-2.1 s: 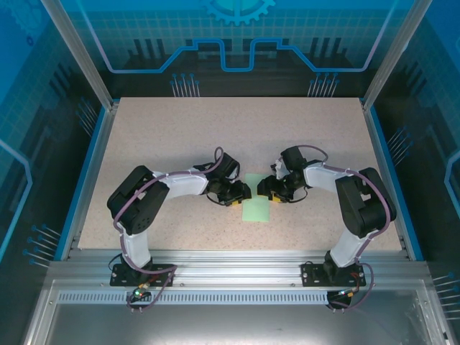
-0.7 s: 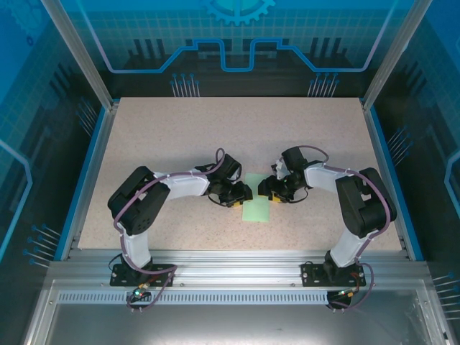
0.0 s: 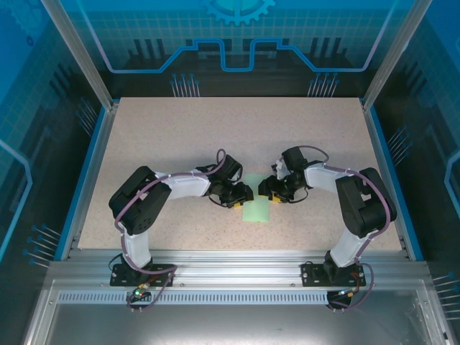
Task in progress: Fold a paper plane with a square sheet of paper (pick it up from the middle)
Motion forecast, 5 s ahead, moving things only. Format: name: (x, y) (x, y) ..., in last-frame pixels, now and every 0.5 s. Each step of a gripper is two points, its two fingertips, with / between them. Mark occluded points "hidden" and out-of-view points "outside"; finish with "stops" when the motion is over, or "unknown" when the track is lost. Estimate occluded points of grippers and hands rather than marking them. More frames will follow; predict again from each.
robot's left gripper: (242, 204)/(251, 201) (241, 204)/(251, 201) (243, 203)/(251, 200) (247, 198)/(252, 196) (248, 196)/(252, 194) (250, 196)/(253, 194) (249, 196)/(253, 193) (249, 196)/(253, 193) (242, 193)/(251, 188) (239, 193)/(247, 189) (249, 200)/(255, 198)
robot's right gripper: (259, 195)/(269, 199) (259, 195)/(269, 199) (259, 195)/(269, 199) (262, 194)/(274, 198) (259, 210)/(273, 207) (245, 219)/(259, 207) (247, 214)/(256, 206) (254, 209)/(256, 207) (257, 203)/(258, 202) (259, 202)/(261, 202) (262, 200)/(263, 200)

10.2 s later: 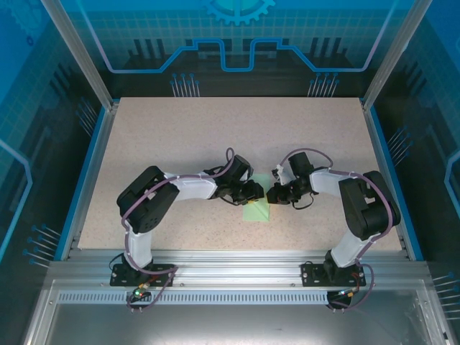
robot's right gripper: (266, 201)/(268, 201) (267, 201)/(267, 201) (267, 200)/(267, 200) (267, 201)/(268, 201) (267, 201)/(268, 201) (271, 194)/(272, 194) (265, 209)/(265, 210) (264, 213)/(265, 214) (266, 215)/(267, 215) (263, 217)/(265, 217) (267, 221)/(269, 222)

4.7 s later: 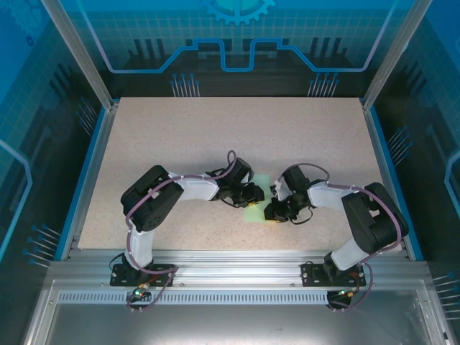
robot's left gripper: (257, 203)/(263, 201) (257, 203)/(263, 201) (257, 203)/(263, 201) (258, 200)/(265, 197) (266, 201)/(271, 199) (262, 208)/(268, 205) (261, 207)/(266, 204) (253, 201)/(258, 198) (242, 192)/(249, 189) (258, 198)/(264, 196) (256, 204)/(261, 202)

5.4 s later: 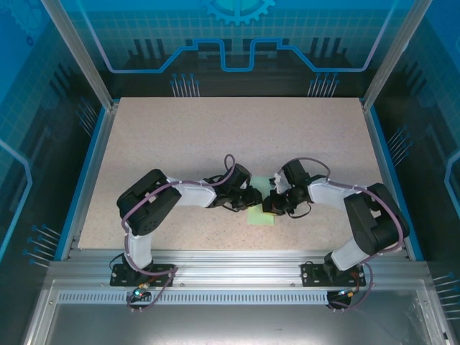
robot's right gripper: (262, 212)/(263, 212) (262, 215)/(262, 215) (269, 217)/(270, 218) (273, 222)/(275, 222) (278, 224)/(280, 225) (275, 209)/(282, 212) (270, 209)/(277, 211) (272, 208)/(280, 210) (271, 209)/(278, 211) (269, 209)/(275, 211) (272, 208)/(272, 208)

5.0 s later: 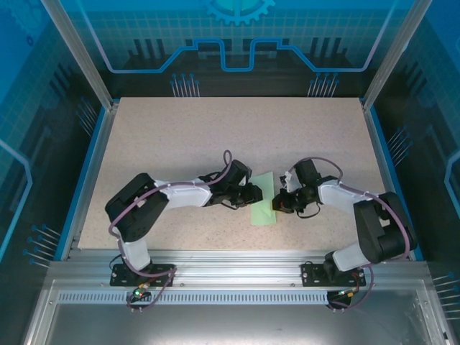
light green folded paper: (263, 199) hidden (255, 193) stops
robot's left gripper: (256, 200)/(261, 199) (224, 187)/(232, 184) (196, 188)/(205, 183) (196, 193)/(207, 187) (229, 200)/(243, 194) (236, 201)/(249, 195) (239, 197)/(248, 192) (238, 192)/(247, 188) (245, 191)/(251, 189) (246, 197)/(249, 196) (245, 198)/(249, 197)
robot's right gripper: (272, 209)/(272, 209) (279, 183)/(279, 183) (263, 193)/(264, 192) (246, 198)/(257, 196) (265, 187)/(275, 190) (259, 186)/(269, 188) (261, 196)/(270, 198) (262, 201)/(270, 203) (267, 196)/(276, 198) (266, 197)/(275, 200) (263, 197)/(272, 200)

